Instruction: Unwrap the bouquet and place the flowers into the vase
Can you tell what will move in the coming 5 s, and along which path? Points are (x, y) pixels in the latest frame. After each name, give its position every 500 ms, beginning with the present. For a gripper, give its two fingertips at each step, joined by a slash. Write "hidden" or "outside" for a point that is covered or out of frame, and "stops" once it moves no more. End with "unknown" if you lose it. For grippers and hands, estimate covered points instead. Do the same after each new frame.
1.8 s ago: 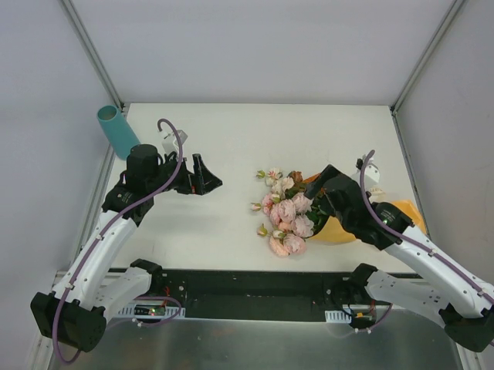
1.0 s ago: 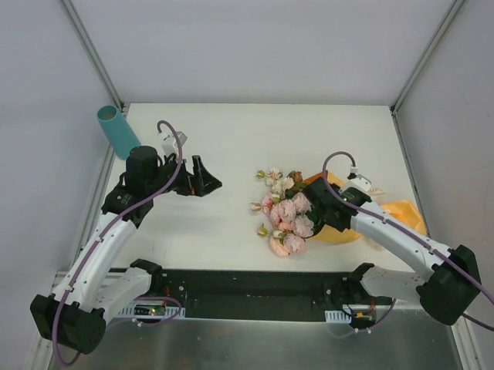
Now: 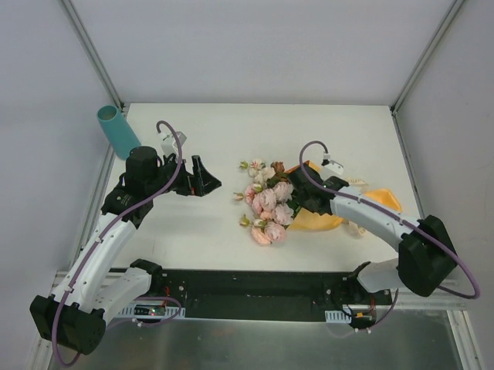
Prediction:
pink flower bouquet in orange wrapping paper: (311, 202) (283, 184) (276, 180) stops
cream ribbon: (357, 208) (327, 193) (320, 190) stops
robot's left gripper: (200, 179)/(221, 182) (198, 180)/(219, 183) (203, 187)/(224, 186) (228, 182)/(245, 178) (244, 176)/(261, 173) (255, 182)/(270, 180) (259, 187)/(273, 187) (261, 189)/(272, 188) (263, 189)/(273, 189) (267, 189)/(269, 189) (266, 190)/(267, 190)
robot's right gripper: (308, 202)/(308, 202) (273, 181)/(274, 181) (298, 169)/(306, 174) (332, 200)/(337, 207) (329, 193)/(338, 199) (325, 188)/(337, 194) (321, 192)/(335, 200) (317, 195)/(325, 199) (318, 195)/(319, 196) (322, 192)/(322, 192) (338, 184)/(338, 184)

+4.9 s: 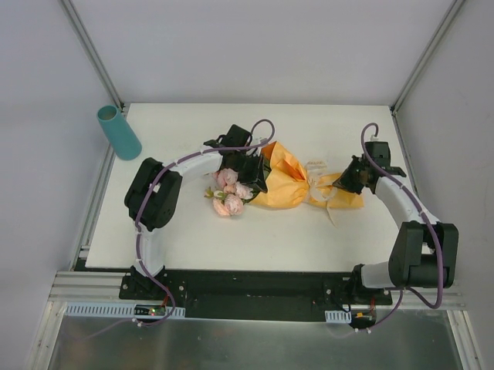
cream ribbon: (320, 188) (327, 179) (336, 171) (338, 172) (331, 183) (328, 183) stops
robot's left gripper: (266, 190)/(267, 190) (264, 189)/(265, 189) (261, 190)/(261, 190) (259, 190)/(261, 190) (261, 170)/(272, 169) (262, 181)/(272, 180) (261, 183)/(270, 182) (259, 185)/(267, 185) stops
robot's right gripper: (336, 184)/(336, 184) (359, 167)/(359, 167) (397, 156)/(397, 156) (402, 141)/(406, 146) (344, 160)/(353, 168) (308, 161)/(318, 169) (308, 159)/(308, 159) (311, 144)/(311, 144) (322, 144)/(327, 147) (309, 154)/(315, 157) (314, 174)/(319, 178)

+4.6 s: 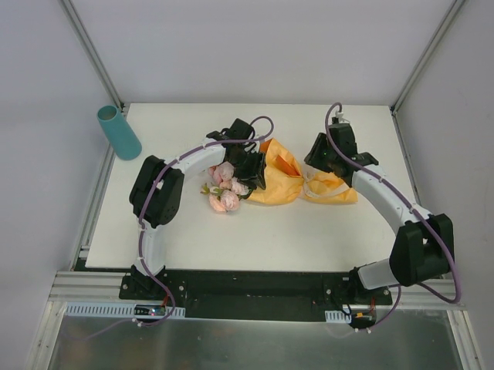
robot's left gripper: (258, 188)/(266, 187) (259, 181)/(267, 181) (268, 158)/(277, 157) (261, 173)/(270, 173) (259, 182)/(268, 181) (259, 182)/(267, 181) (259, 178)/(268, 178) (263, 178)/(272, 178) (260, 176)/(269, 176) (259, 177)/(269, 177) (261, 182)/(271, 181)
robot's right gripper: (307, 159)/(313, 162) (316, 175)/(321, 180) (315, 163)/(324, 171) (296, 160)/(307, 164) (308, 170)/(314, 172) (325, 175)/(329, 176) (336, 177)/(340, 179) (313, 153)/(323, 158) (310, 171)/(323, 173) (317, 172)/(317, 172) (320, 152)/(320, 152)

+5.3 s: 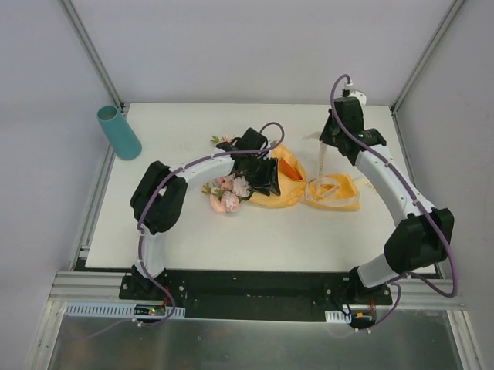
cream ribbon: (327, 179) (329, 180) (331, 181) (333, 182) (333, 182) (338, 181) (343, 180) (340, 182) (337, 184) stops
robot's left gripper: (270, 193)/(279, 193) (267, 197)/(276, 196) (268, 191)/(277, 190) (267, 192)/(276, 191) (266, 199)/(275, 198) (265, 201)/(274, 200) stops
robot's right gripper: (327, 135)/(327, 135) (357, 77)/(358, 78) (327, 129)/(341, 136) (303, 188)/(314, 193) (307, 195)/(309, 196) (302, 192)/(302, 192) (303, 184)/(309, 189) (309, 181)/(313, 184) (307, 181)/(310, 183) (306, 187)/(308, 189) (305, 187)/(305, 187)

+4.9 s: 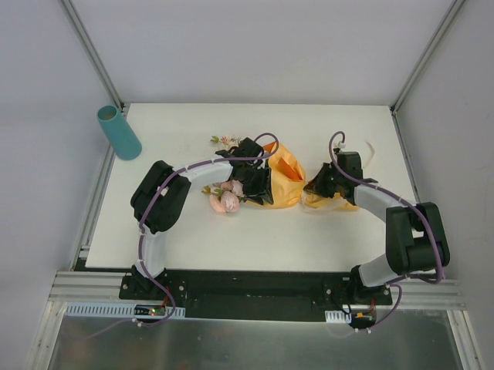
cream ribbon: (336, 185) (335, 182) (335, 182) (335, 182) (334, 182) (333, 181) (333, 179) (333, 177) (333, 175) (333, 178) (333, 181)
robot's right gripper: (306, 188)/(306, 188) (302, 185)/(302, 185) (305, 183)/(307, 184) (305, 191)/(308, 192) (301, 189)/(305, 191) (294, 188)/(299, 190) (292, 182)/(297, 185) (293, 180)/(294, 181) (293, 172)/(294, 175) (303, 176)/(303, 176) (307, 180)/(307, 180)

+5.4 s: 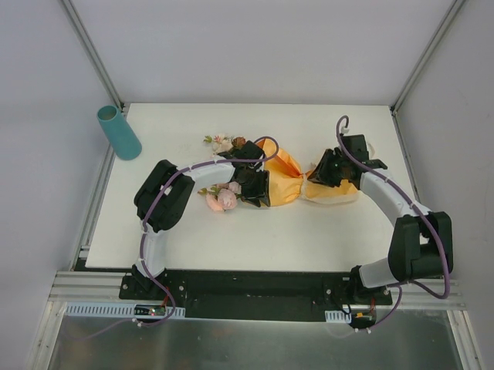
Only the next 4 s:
cream ribbon: (333, 183) (333, 186) (333, 186) (333, 186) (329, 191) (330, 189) (335, 164) (340, 140) (344, 119)
robot's right gripper: (309, 178)/(313, 180) (304, 171)/(309, 173) (303, 175)/(308, 177) (306, 174)/(306, 174) (311, 160)/(311, 160) (309, 158)/(309, 158) (322, 134)/(322, 134) (359, 74)/(359, 74) (395, 13)/(395, 13)

